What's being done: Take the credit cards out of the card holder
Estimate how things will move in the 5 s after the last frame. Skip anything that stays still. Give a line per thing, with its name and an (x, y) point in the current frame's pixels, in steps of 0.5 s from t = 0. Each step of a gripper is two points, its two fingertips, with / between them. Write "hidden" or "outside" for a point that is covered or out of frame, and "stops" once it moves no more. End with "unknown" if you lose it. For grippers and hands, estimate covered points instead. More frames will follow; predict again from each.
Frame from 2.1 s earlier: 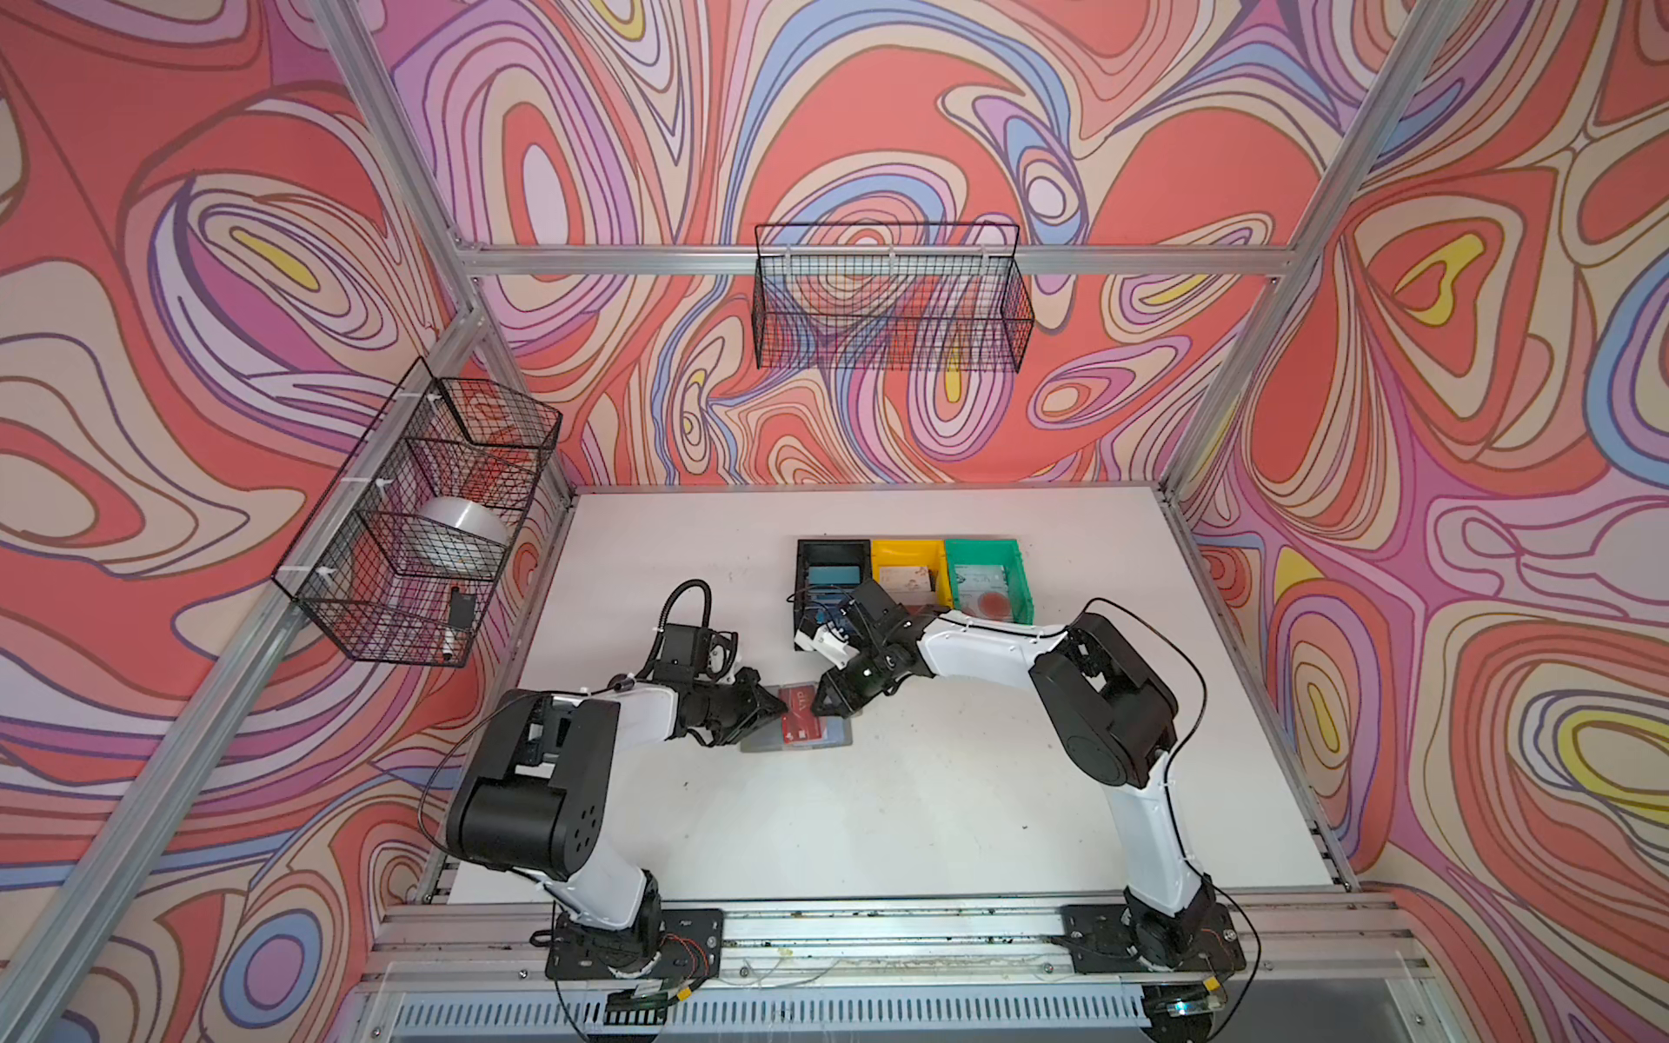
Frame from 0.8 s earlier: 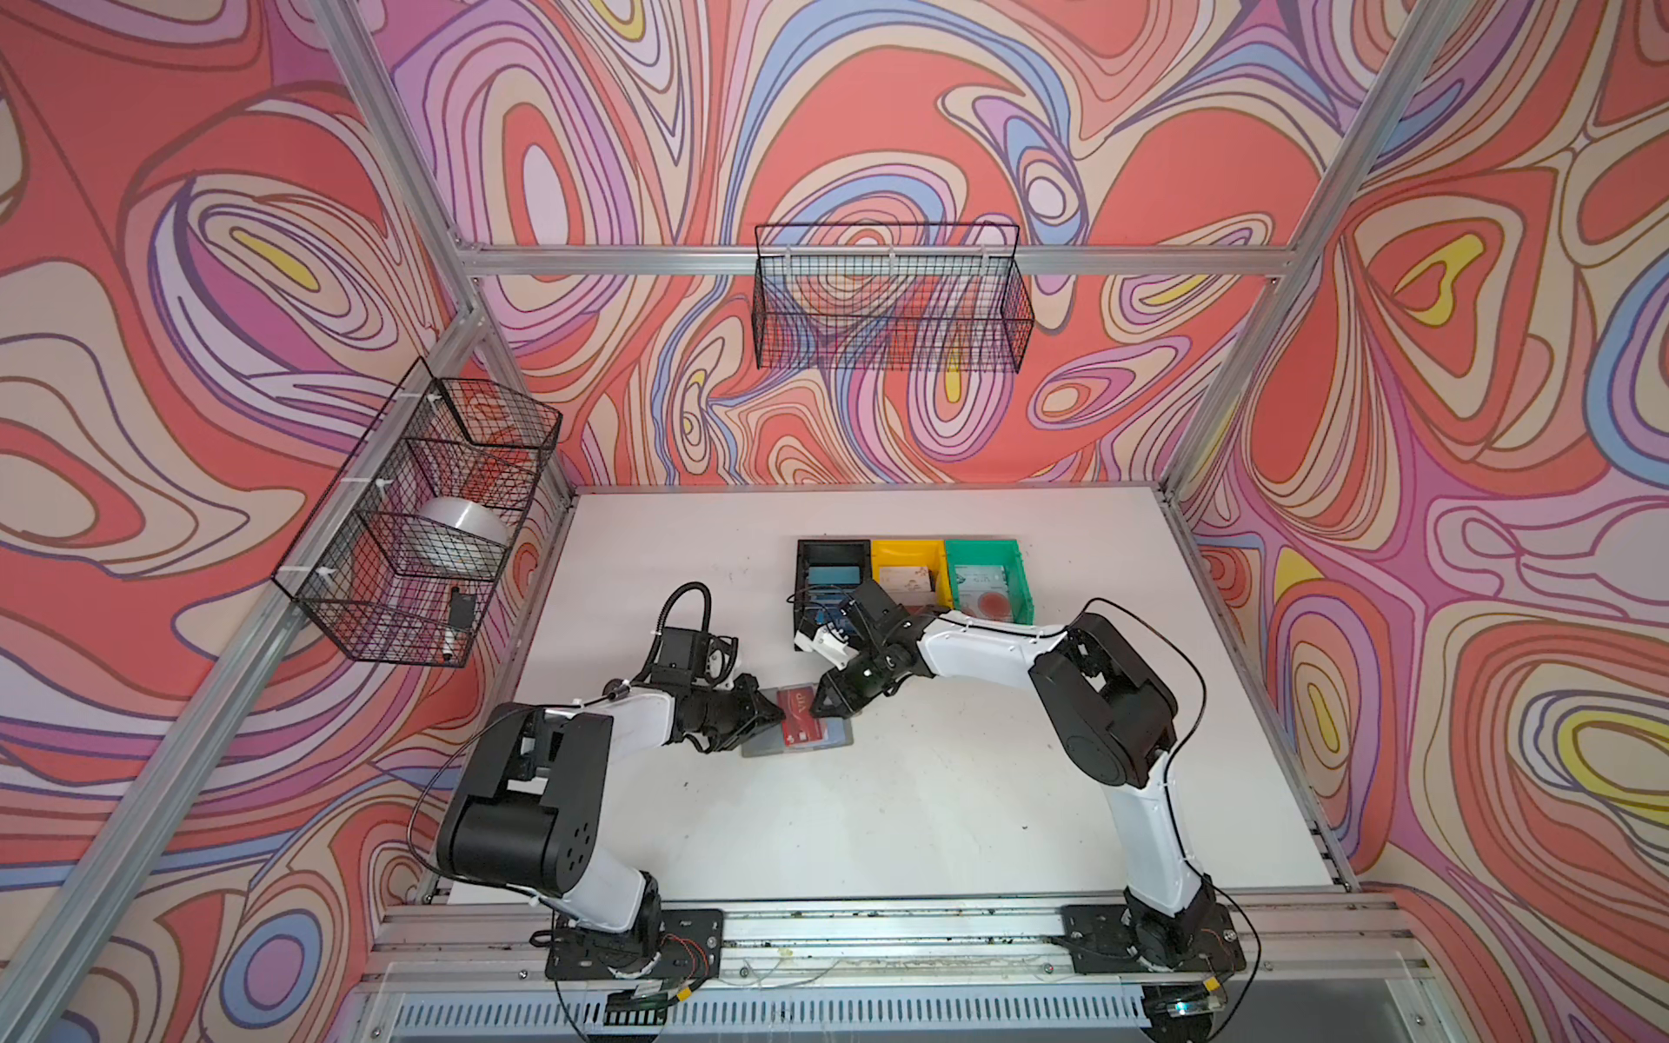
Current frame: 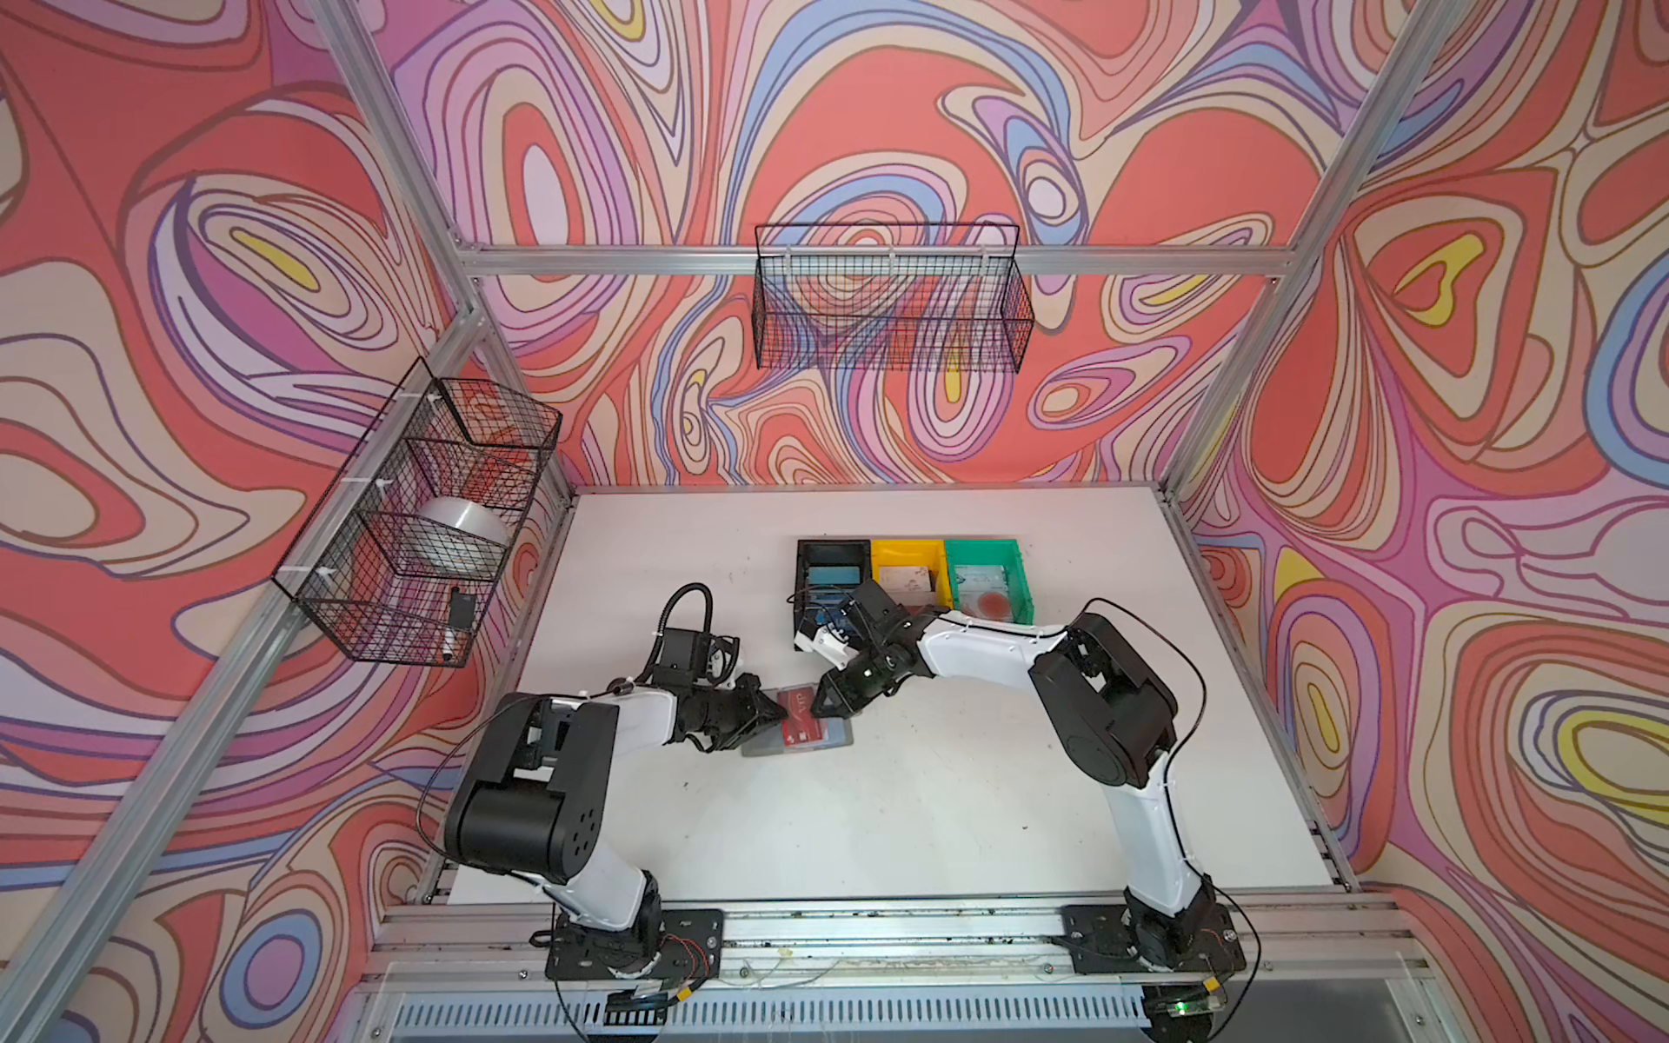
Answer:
robot's left gripper: (785, 717)/(786, 715) (780, 715)/(780, 715) (756, 714)/(756, 714) (759, 716)/(759, 716) (771, 715)/(771, 715) (771, 715)/(771, 715) (773, 716)/(773, 716) (776, 716)/(776, 716) (773, 715)/(773, 715) (759, 723)/(764, 721) (757, 738)/(761, 736)

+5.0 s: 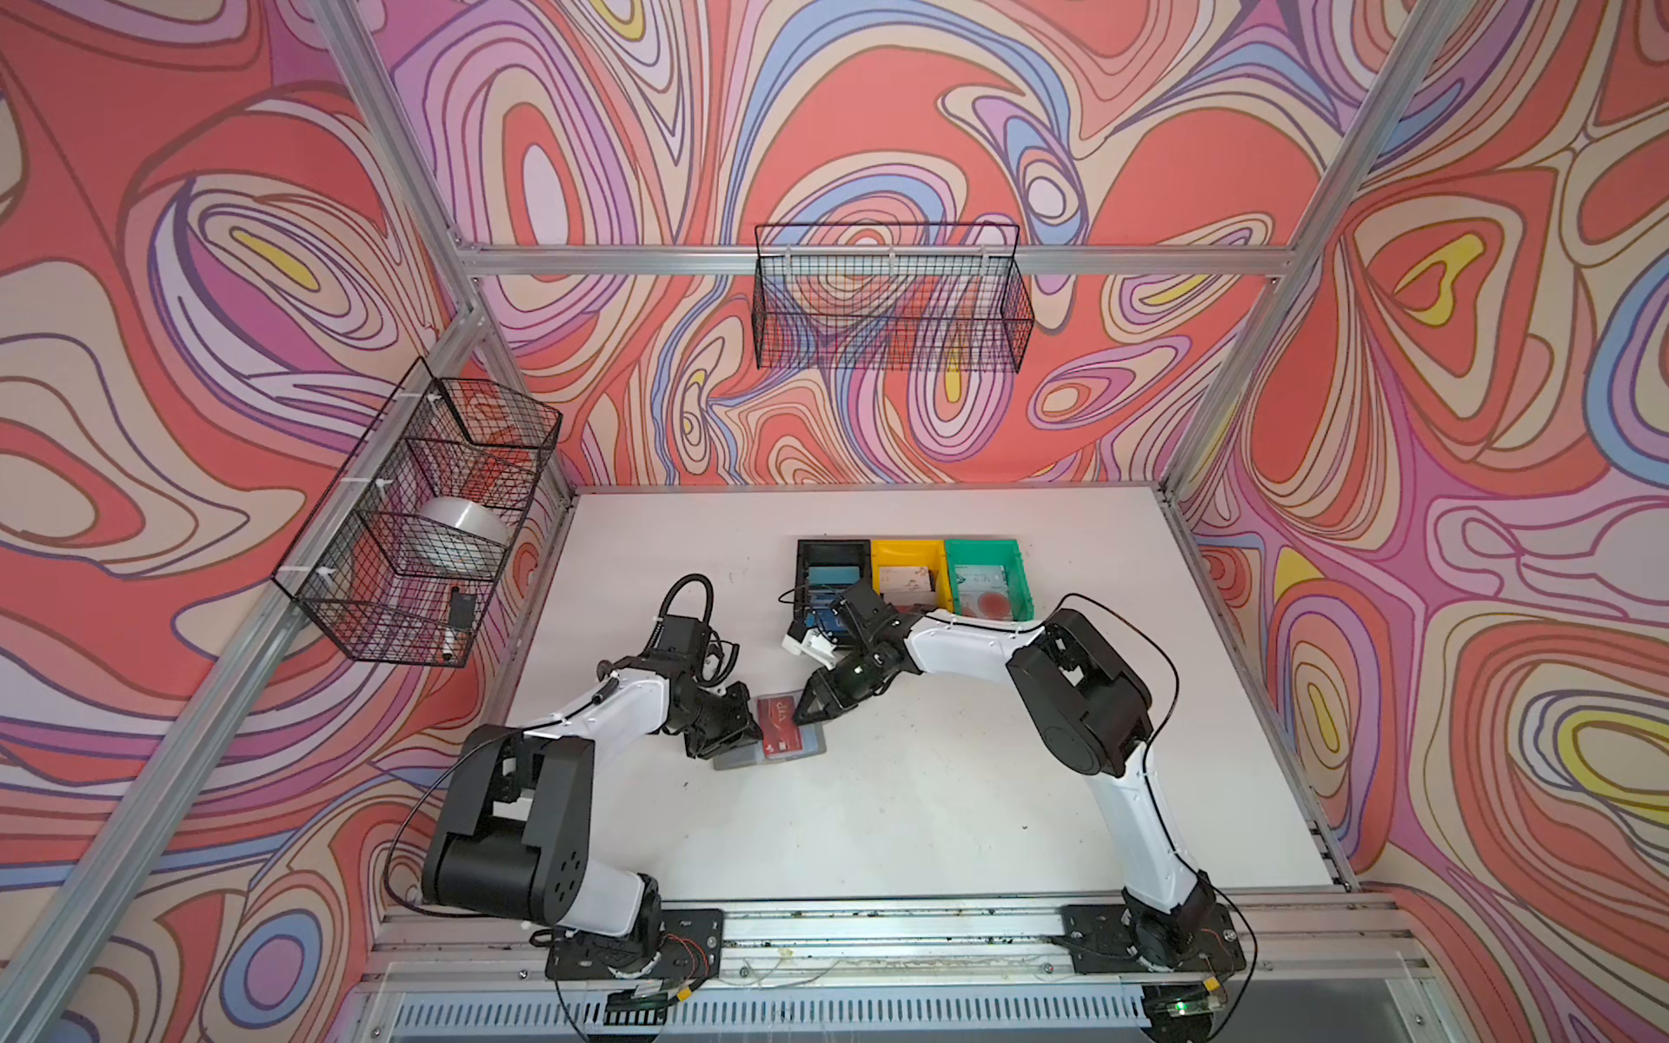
red credit card: (780, 725) (780, 725) (780, 725) (780, 725) (770, 725) (759, 726) (749, 725) (754, 702) (763, 679) (796, 651) (804, 649)
robot's left gripper: (757, 738)/(761, 735) (760, 733)/(765, 730) (764, 731)/(766, 730) (764, 730)/(764, 730) (752, 730)/(752, 730) (739, 734)/(739, 734) (731, 728)/(731, 728) (723, 719)/(723, 719) (754, 682)/(754, 682) (782, 655)/(782, 655) (794, 657)/(794, 657)
robot's right gripper: (796, 722)/(801, 720) (796, 722)/(801, 720) (795, 722)/(800, 720) (795, 722)/(801, 720) (795, 722)/(800, 720) (795, 723)/(800, 720) (795, 723)/(800, 721) (798, 729)/(804, 727) (814, 672)/(820, 671) (818, 667)/(825, 667) (812, 659)/(816, 660)

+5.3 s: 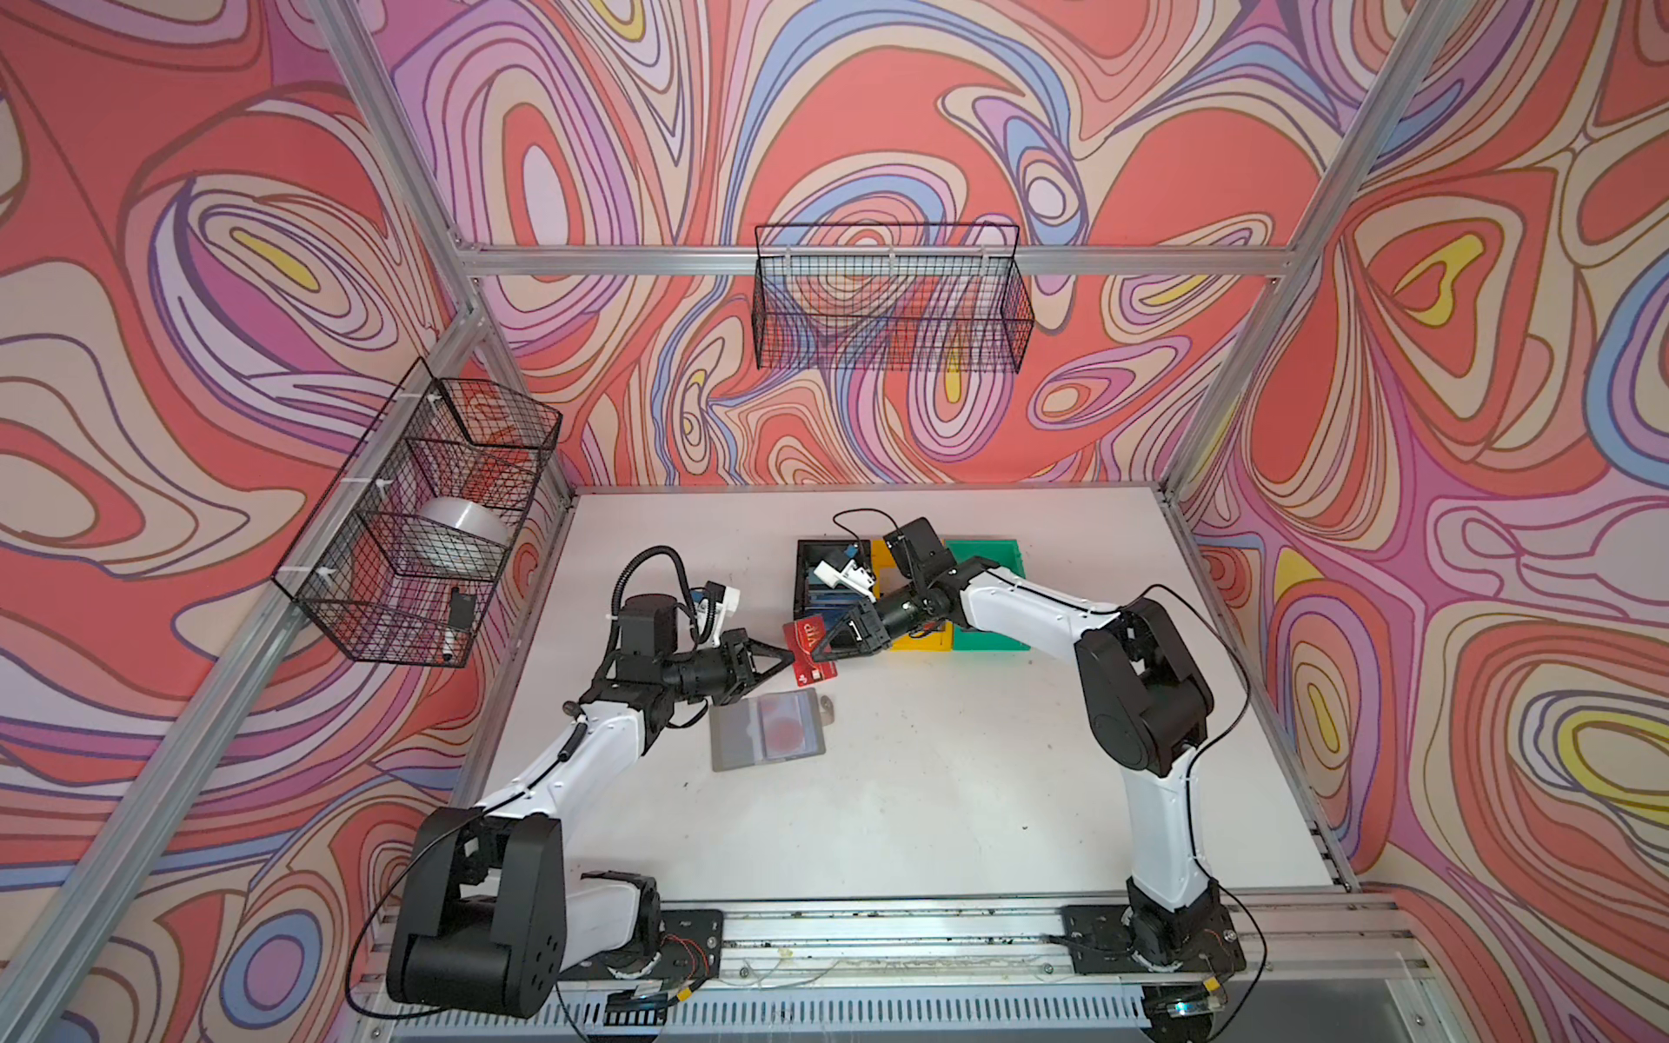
red credit card: (808, 649) (816, 627) (816, 582) (816, 545) (818, 545) (823, 543) (851, 554) (888, 570) (913, 590) (916, 601) (911, 607)
robot's left gripper: (793, 658)/(793, 658) (770, 638)/(783, 630) (779, 610)/(796, 603) (795, 581)/(811, 577) (802, 570)/(809, 568) (813, 564)/(813, 564) (821, 556)/(821, 556) (877, 566)/(877, 566) (907, 597)/(907, 597) (904, 606)/(904, 606) (900, 609)/(900, 609)
robot's right gripper: (813, 657)/(813, 657) (819, 624)/(819, 624) (814, 549)/(814, 550) (817, 553)/(817, 554) (818, 553)/(818, 553) (822, 552)/(820, 557) (898, 550)/(899, 556) (941, 555)/(953, 556) (952, 575)/(964, 577) stops

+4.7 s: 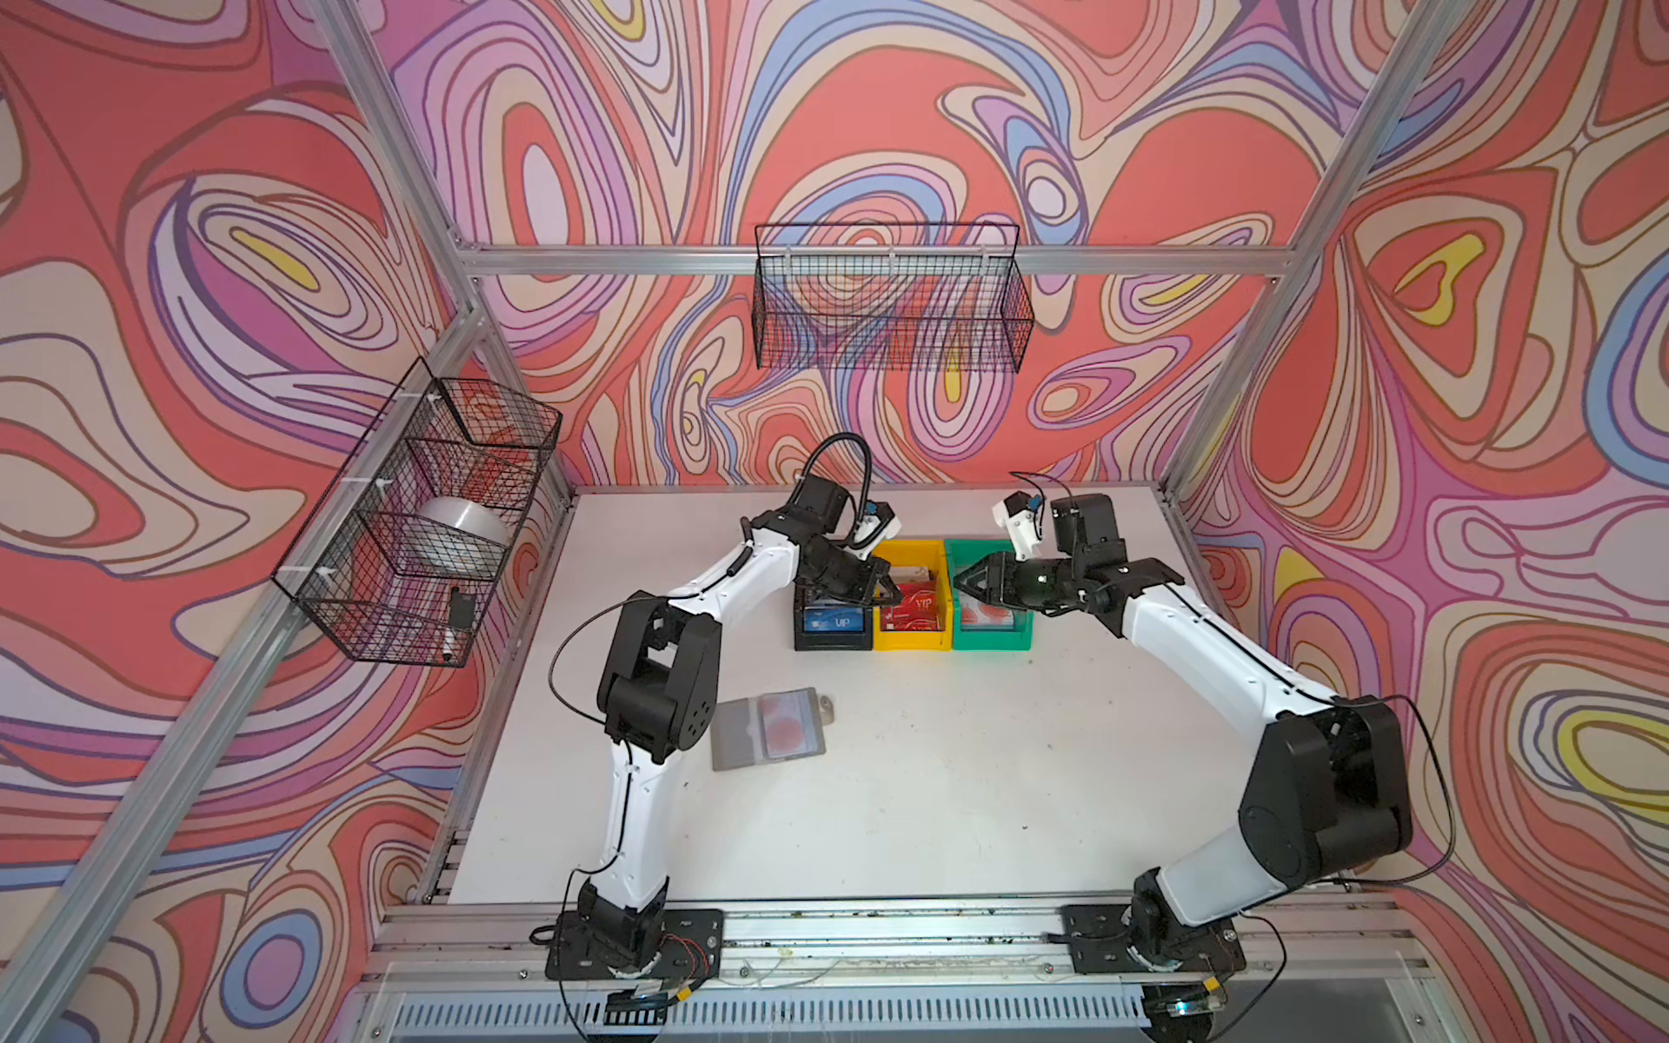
robot's left gripper: (902, 600)/(902, 600) (900, 606)/(900, 606) (904, 609)/(904, 609) (899, 607)/(904, 609) (887, 610)/(899, 612) (822, 647)/(822, 647) (764, 683)/(764, 683) (742, 715)/(742, 715) (733, 746)/(733, 746) (723, 754)/(723, 754) (724, 756)/(724, 756)
robot's right gripper: (955, 581)/(968, 584) (955, 583)/(967, 586) (955, 582)/(966, 585) (955, 584)/(966, 587) (954, 584)/(965, 587) (866, 640)/(874, 640) (811, 677)/(818, 675) (791, 715)/(799, 711) (798, 720)/(805, 717) (789, 721)/(796, 718) (775, 729)/(782, 726)

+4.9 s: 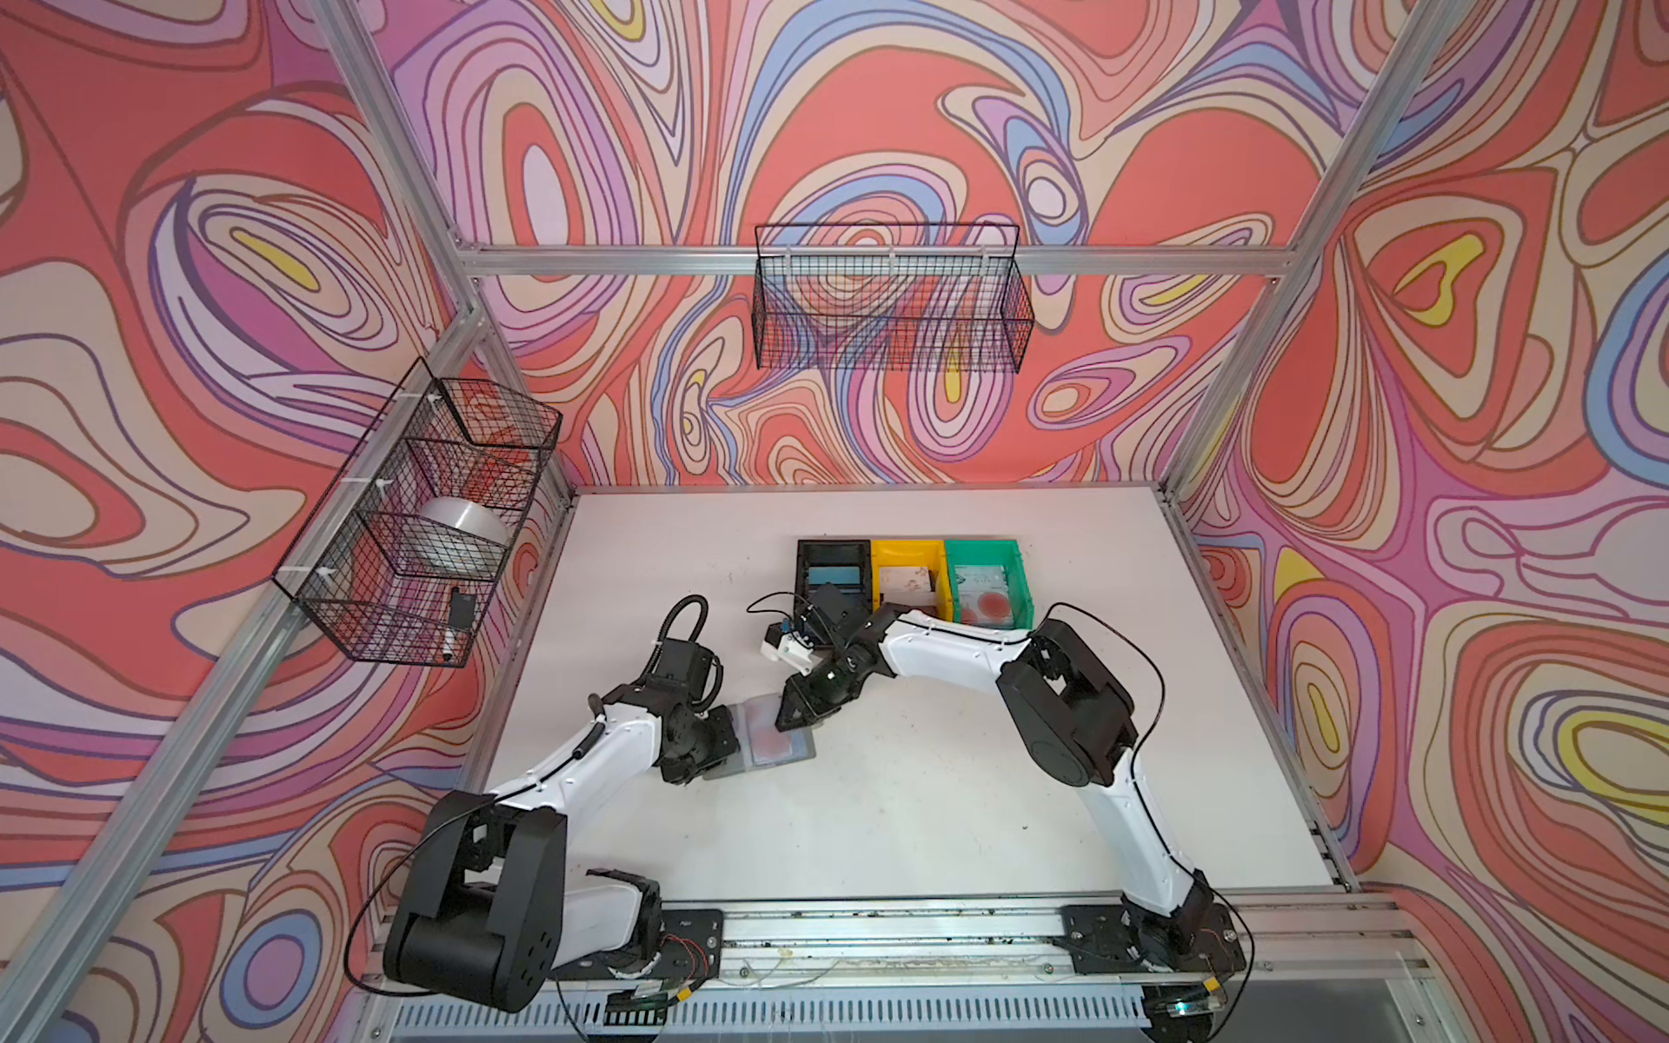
robot's left gripper: (724, 756)/(724, 756) (724, 755)/(724, 755) (721, 723)/(721, 723) (723, 709)/(723, 709) (748, 717)/(749, 716) (755, 730)/(758, 727) (745, 734)/(751, 729) (746, 739)/(753, 733) (751, 735)/(753, 733) (753, 732)/(753, 732) (728, 741)/(728, 741)
robot's right gripper: (778, 727)/(786, 724) (769, 734)/(776, 730) (738, 730)/(742, 728) (736, 737)/(741, 736) (785, 724)/(793, 721) (789, 721)/(798, 718) (789, 722)/(797, 719) stops

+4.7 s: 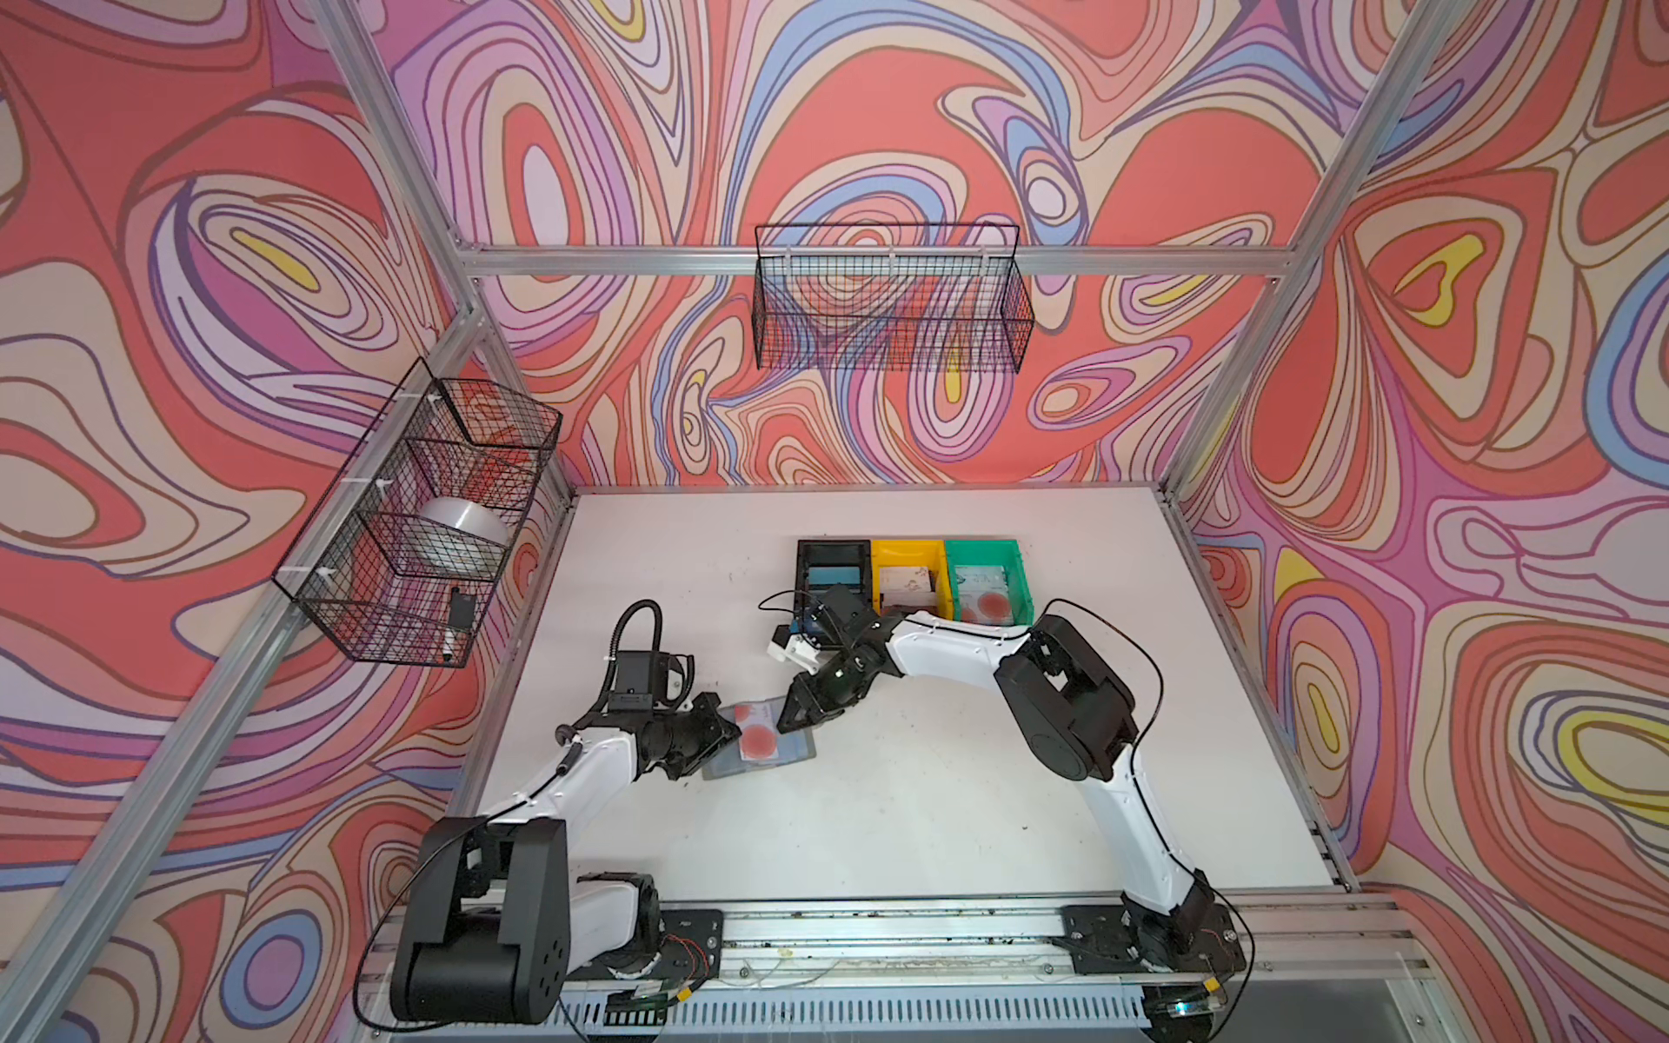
white card with red circles: (756, 735) (741, 718) (725, 701) (740, 683) (755, 665) (765, 654) (767, 652) (769, 650) (802, 618) (909, 569) (973, 571)
robot's left gripper: (738, 732)/(738, 732) (715, 730)/(715, 730) (714, 697)/(714, 697) (745, 667)/(745, 667) (747, 658)/(747, 658) (749, 657)/(749, 657) (749, 656)/(749, 656) (749, 656)/(749, 656) (742, 660)/(752, 649) (748, 636)/(758, 625) (752, 627)/(762, 617)
robot's right gripper: (780, 729)/(788, 727) (780, 730)/(788, 728) (783, 705)/(792, 705) (774, 653)/(778, 655) (781, 648)/(786, 651) (780, 642)/(784, 647) (780, 642)/(781, 645) (779, 639)/(779, 640) (787, 611)/(787, 611) (919, 570)/(920, 569) (1000, 551)/(1000, 550)

